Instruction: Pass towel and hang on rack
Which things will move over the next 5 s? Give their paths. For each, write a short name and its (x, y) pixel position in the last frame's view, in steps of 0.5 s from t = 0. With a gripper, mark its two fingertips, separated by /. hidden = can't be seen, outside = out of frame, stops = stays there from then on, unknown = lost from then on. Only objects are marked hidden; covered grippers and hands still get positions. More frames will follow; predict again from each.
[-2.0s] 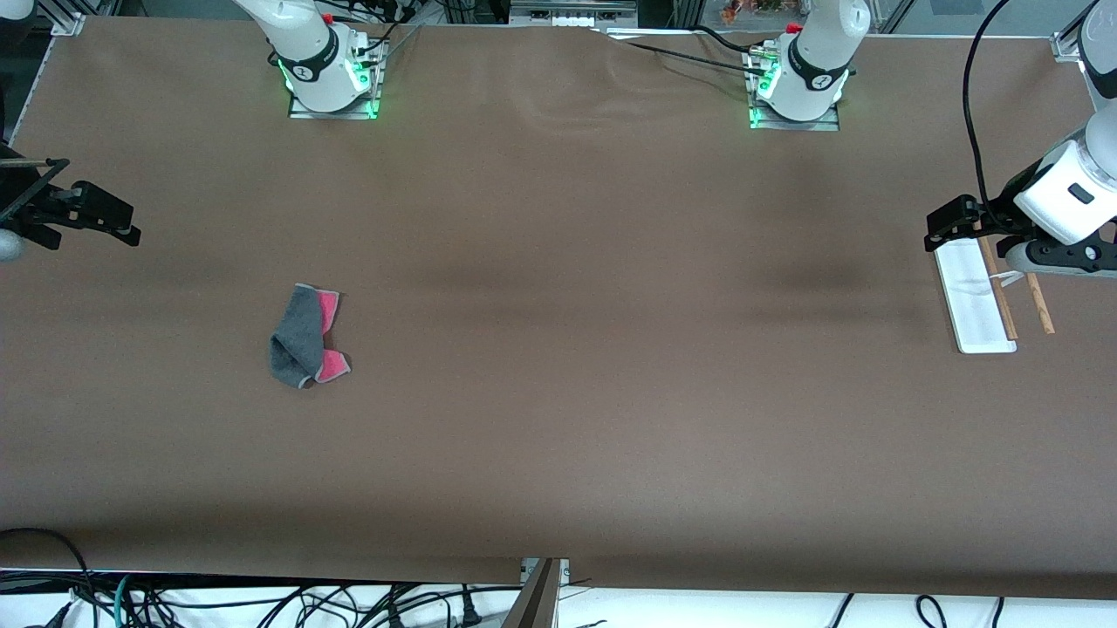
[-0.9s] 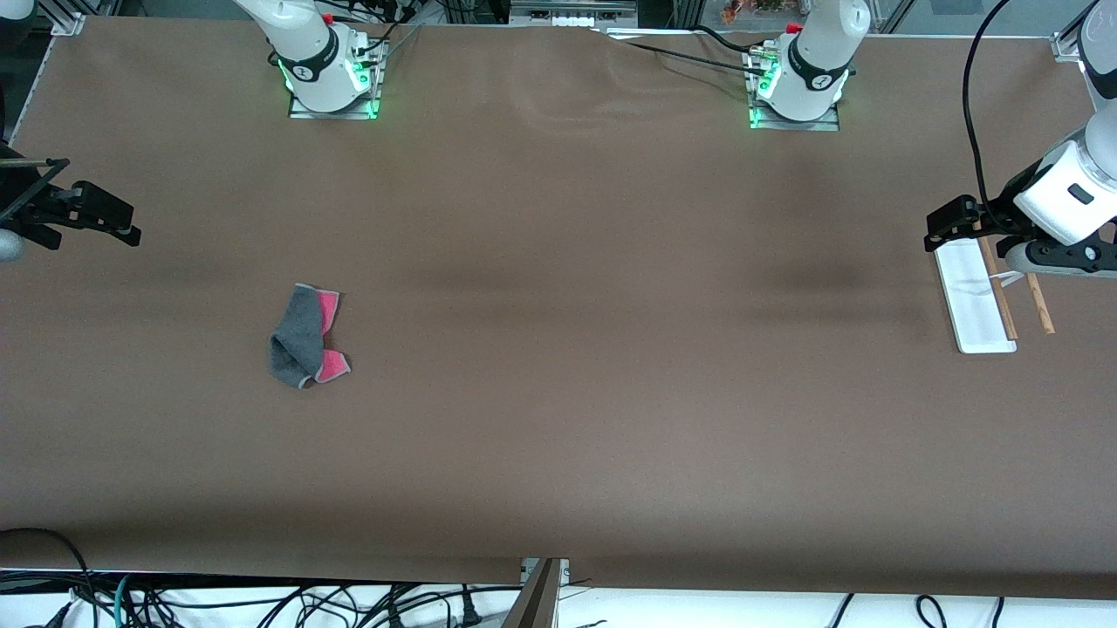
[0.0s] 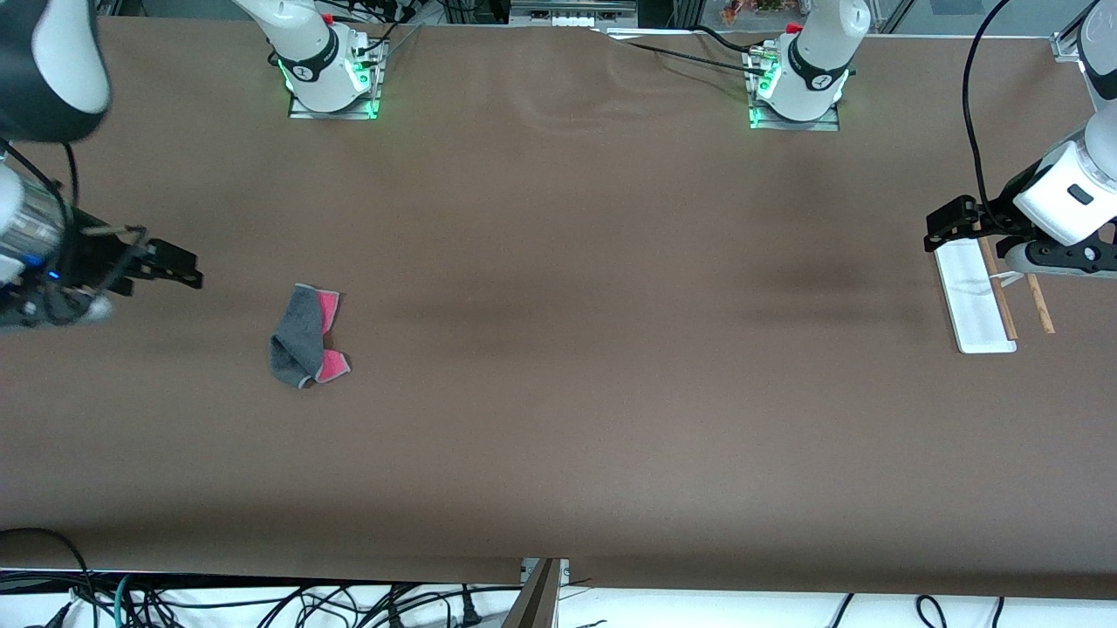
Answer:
pink and gray towel: (307, 337) (307, 337) (307, 337) (307, 337) (307, 337) (307, 337) (307, 337) (307, 337) (308, 340) (311, 351) (316, 373)
robot's right gripper: (135, 290)/(199, 283) (223, 341)/(278, 333) (287, 378)/(338, 367) (308, 382)/(354, 373) (315, 371)/(359, 362) (318, 364)/(362, 355) (325, 367)/(360, 361) (330, 367)/(354, 362) (338, 366)/(344, 364) (328, 371)/(329, 371) (287, 364)/(289, 364)

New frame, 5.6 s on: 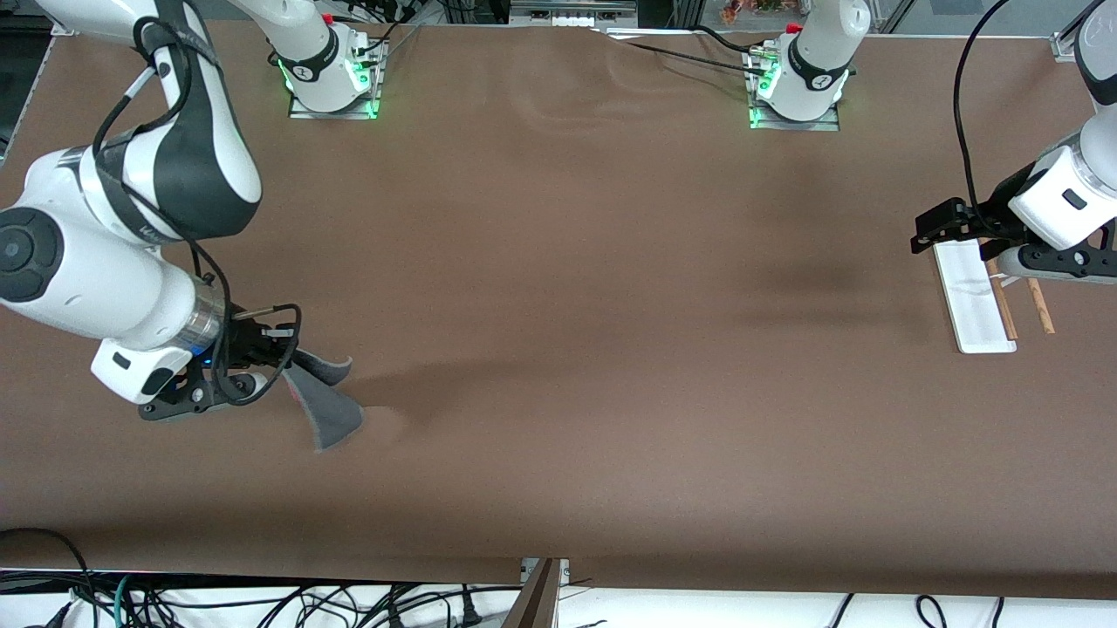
pink and gray towel: (321, 398) (403, 370) (485, 342) (567, 314) (581, 307) (595, 300) (609, 293) (614, 295) (618, 299) (634, 310) (694, 315)
robot's left gripper: (915, 246)/(979, 252) (892, 240)/(950, 262) (811, 232)/(843, 277) (705, 240)/(725, 294) (653, 232)/(666, 287) (647, 245)/(659, 297) (636, 253)/(646, 295) (632, 271)/(634, 282) (634, 277)/(634, 278) (641, 282)/(641, 283) (707, 290)/(707, 291)
robot's right gripper: (283, 362)/(284, 362) (361, 338)/(363, 338) (442, 320)/(444, 320) (561, 279)/(563, 279) (608, 266)/(610, 266) (624, 252)/(626, 252) (624, 251)/(626, 252) (626, 252)/(627, 252) (626, 252)/(628, 252) (596, 259)/(639, 261) (546, 269)/(612, 265)

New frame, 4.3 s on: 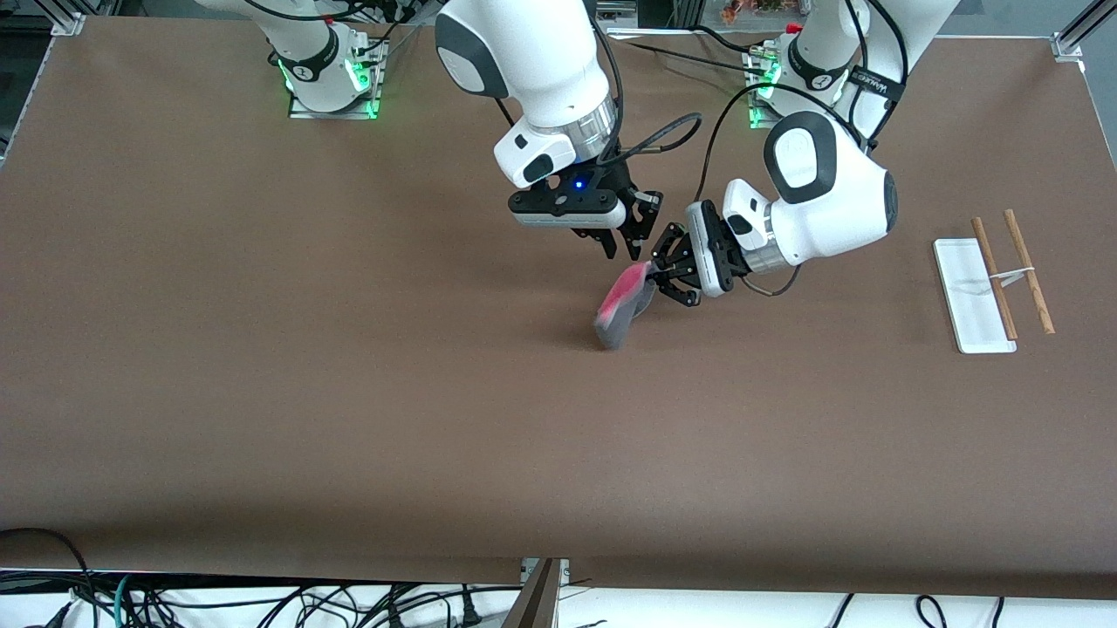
pink and gray towel: (623, 304) (649, 319) (754, 309) (899, 309) (978, 281) (1021, 270) (1020, 276) (1011, 276) (1000, 276) stops
robot's left gripper: (636, 278)/(636, 279) (667, 288)/(667, 290) (781, 280)/(781, 281) (951, 272)/(952, 273) (1076, 232)/(1077, 232) (1107, 232)/(1107, 232) (1092, 246)/(1093, 248) (1105, 238)/outside (1105, 256)/outside (1019, 263)/(1078, 292) (933, 249)/(1002, 268)
robot's right gripper: (614, 255)/(635, 256) (580, 258)/(645, 257) (475, 304)/(542, 294) (384, 352)/(453, 341) (268, 380)/(340, 376) (105, 351)/(182, 353) (64, 285)/(136, 287) (87, 254)/(159, 252) (47, 217)/(123, 218) stops

